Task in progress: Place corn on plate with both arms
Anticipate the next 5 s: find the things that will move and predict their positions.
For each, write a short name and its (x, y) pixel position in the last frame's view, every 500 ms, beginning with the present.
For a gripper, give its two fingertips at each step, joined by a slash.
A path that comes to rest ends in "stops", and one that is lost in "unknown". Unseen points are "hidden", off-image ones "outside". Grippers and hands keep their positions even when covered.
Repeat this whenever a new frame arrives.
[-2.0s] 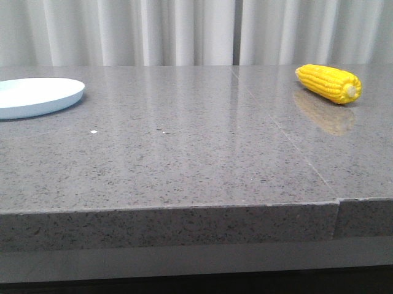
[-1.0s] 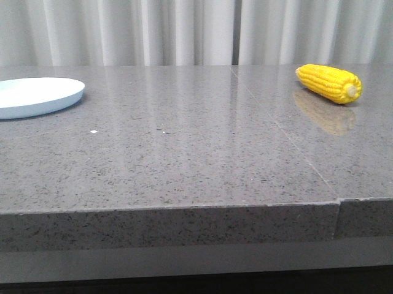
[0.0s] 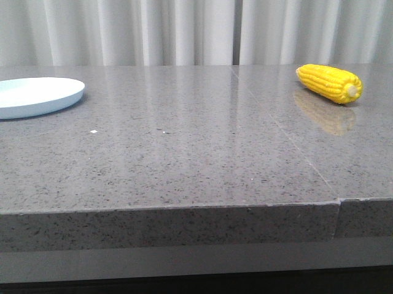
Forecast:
light blue plate: (26, 98) (26, 98) (26, 98) (26, 98) (26, 98) (26, 98) (29, 97) (47, 74) (127, 96) (166, 111) (168, 115)

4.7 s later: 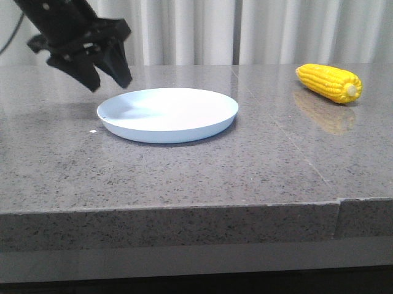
yellow corn cob: (329, 83) (329, 83) (329, 83) (329, 83) (329, 83) (330, 84) (331, 83) (316, 67) (248, 33) (191, 80) (168, 99)
right gripper: outside outside outside outside outside outside (308, 84)/(347, 79) (302, 76)/(328, 67) (231, 42)/(263, 34) (162, 81)/(212, 84) outside

